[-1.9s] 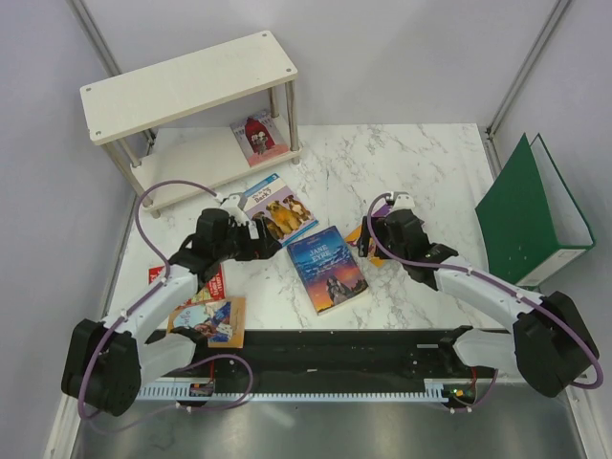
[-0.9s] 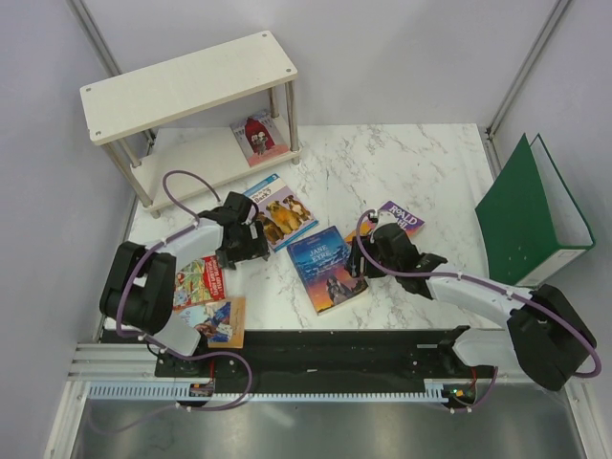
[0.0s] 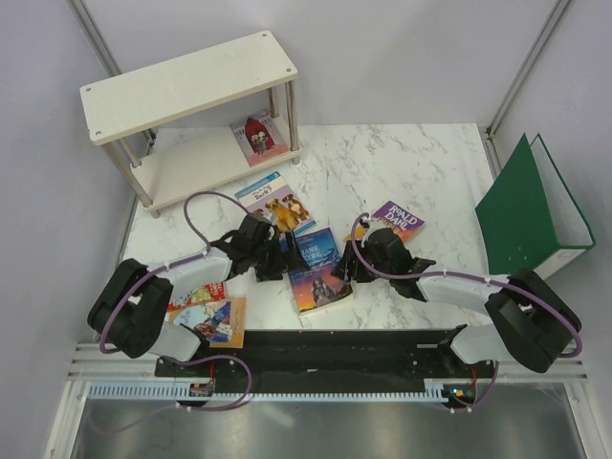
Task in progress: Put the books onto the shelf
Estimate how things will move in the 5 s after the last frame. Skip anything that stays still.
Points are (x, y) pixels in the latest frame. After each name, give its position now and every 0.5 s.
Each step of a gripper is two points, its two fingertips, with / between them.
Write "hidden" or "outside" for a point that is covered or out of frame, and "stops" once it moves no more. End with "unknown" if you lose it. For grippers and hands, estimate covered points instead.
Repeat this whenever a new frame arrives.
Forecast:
blue Jane Eyre book: (318, 271) (314, 267) (312, 267) (310, 269) (313, 263) (319, 250) (324, 238) (325, 239) (327, 227) (330, 207) (292, 157)
robot's left gripper: (283, 276)/(308, 268) (287, 272)/(312, 263) (290, 266)/(315, 257) (293, 262)/(318, 253) (292, 265)/(317, 258) (278, 265)/(304, 261) (282, 267)/(303, 266) (296, 259)/(298, 258) (296, 257)/(301, 256) (300, 211)/(306, 210) (251, 105)/(256, 102)
robot's right gripper: (332, 271)/(345, 271) (329, 269)/(339, 270) (314, 266)/(322, 266) (304, 281)/(310, 282) (315, 286)/(317, 287) (321, 276)/(323, 276) (322, 257)/(324, 256) (323, 255)/(324, 255) (325, 255)/(335, 255) (338, 252)/(357, 250) (341, 279)/(360, 280)

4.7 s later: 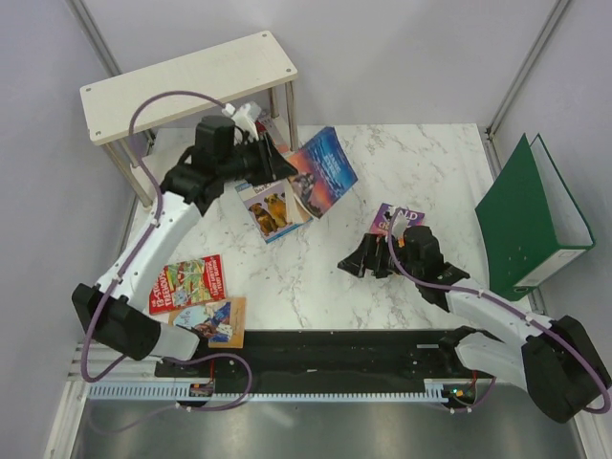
blue Jane Eyre book: (320, 174) (270, 143) (220, 112) (170, 81) (177, 74) (185, 70) (184, 76) (169, 81) (164, 79) stops
robot's left gripper: (289, 171)/(295, 170) (210, 85)/(215, 81) (168, 99)/(172, 92) (149, 101)/(152, 93) (153, 87)/(156, 79) (166, 87)/(169, 80) (162, 96)/(165, 88) (147, 103)/(149, 95) (145, 103)/(149, 90) (134, 122)/(145, 88) (122, 115)/(143, 86)
robot's right gripper: (339, 263)/(359, 262) (339, 280)/(358, 281) (338, 280)/(355, 280) (337, 279)/(354, 280) (336, 279)/(353, 280) (336, 279)/(353, 280) (336, 279)/(353, 279) (336, 279)/(353, 280) (336, 279)/(352, 280) (335, 280)/(352, 280) (338, 277)/(358, 277)

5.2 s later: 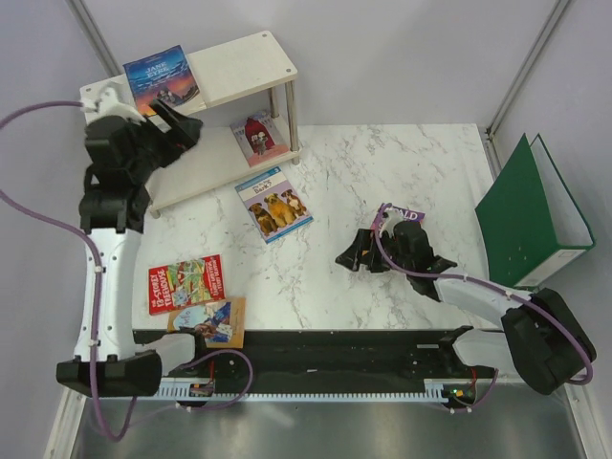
purple and orange Roald Dahl book: (391, 237) (391, 237) (391, 237) (388, 235) (388, 234) (377, 230) (364, 192) (352, 189) (331, 156) (274, 77) (193, 49)
robot's left gripper: (175, 140)/(200, 122) (305, 248)/(329, 249) (350, 255)/(371, 255) (352, 254)/(373, 254) (355, 253)/(375, 253) (345, 255)/(366, 254) (323, 247)/(341, 243) (331, 226)/(345, 226) (338, 223)/(339, 223) (270, 122)/(271, 121) (178, 68)/(178, 66)
robot's right gripper: (338, 258)/(359, 258) (380, 233)/(408, 245) (396, 238)/(418, 254) (389, 235)/(405, 247) (389, 238)/(401, 247) (385, 240)/(385, 241) (374, 204)/(375, 204) (365, 205)/(365, 205) (361, 207)/(364, 210) (361, 231)/(378, 234) (346, 268)/(366, 270)

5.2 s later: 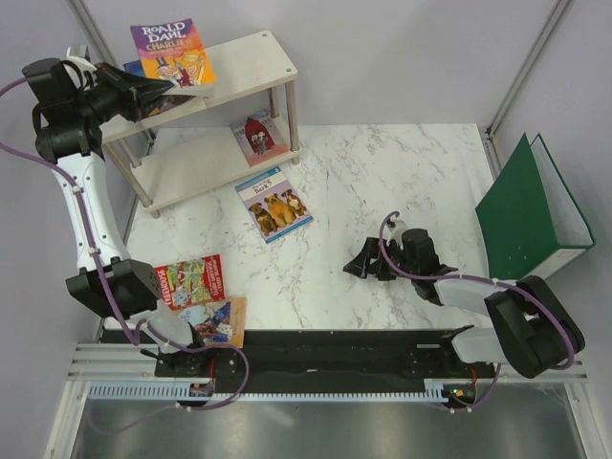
purple and orange Roald Dahl book: (173, 57) (165, 70) (160, 66) (159, 70) (159, 74) (158, 78) stops
robot's left gripper: (170, 86)/(170, 84) (161, 99)/(161, 96) (158, 94)/(158, 92) (157, 98)/(156, 85) (153, 102)/(151, 69) (155, 111)/(157, 89) (152, 109)/(153, 104) (153, 106)/(154, 99) (152, 116)/(157, 95) (139, 131)/(147, 110) (138, 117)/(141, 110)
robot's right gripper: (345, 267)/(365, 269) (341, 266)/(360, 266) (339, 266)/(357, 266) stops

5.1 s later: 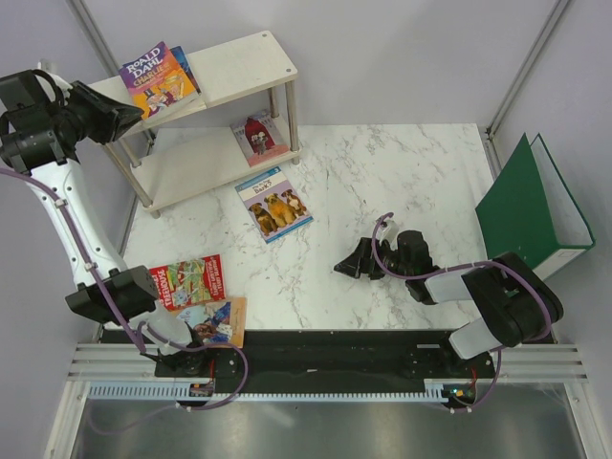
book with three dogs on cover: (274, 205) (274, 205) (274, 205) (274, 205) (274, 205) (274, 205) (274, 205) (276, 204) (284, 203) (290, 202) (295, 202)
robot's left gripper: (139, 115)/(141, 111) (163, 123)/(163, 123) (159, 127)/(159, 127) (155, 122)/(155, 122) (154, 122)/(154, 122) (212, 203)/(234, 187) (245, 263)/(265, 244) (257, 231)/(276, 213) (257, 229)/(276, 212) (246, 237)/(265, 220) (261, 246)/(270, 238)
robot's right gripper: (336, 267)/(352, 267) (335, 267)/(352, 267) (335, 267)/(352, 267) (335, 267)/(351, 267) (335, 267)/(351, 267) (325, 246)/(343, 248) (302, 210)/(316, 216) (293, 207)/(307, 213) (288, 234)/(289, 234) (301, 245)/(301, 245) (301, 232)/(301, 232)

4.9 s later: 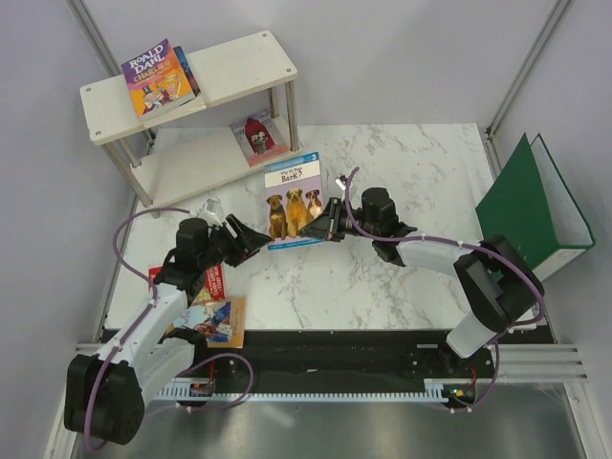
book with three dogs on cover: (295, 202) (295, 205) (282, 147) (269, 90) (217, 38) (171, 38) (160, 56) (155, 68) (160, 77) (156, 68) (158, 71)
robot's left gripper: (258, 247)/(269, 238) (272, 244)/(277, 238) (276, 236)/(276, 236) (270, 164)/(270, 164) (204, 74)/(204, 74) (169, 77)/(169, 77) (147, 88)/(147, 88) (146, 105)/(146, 105) (149, 111)/(147, 106) (142, 98)/(142, 98) (144, 103)/(136, 86)
robot's right gripper: (301, 231)/(301, 231) (301, 233)/(301, 233) (300, 232)/(309, 234) (314, 245)/(331, 245) (322, 279)/(338, 280) (320, 280)/(336, 280) stops

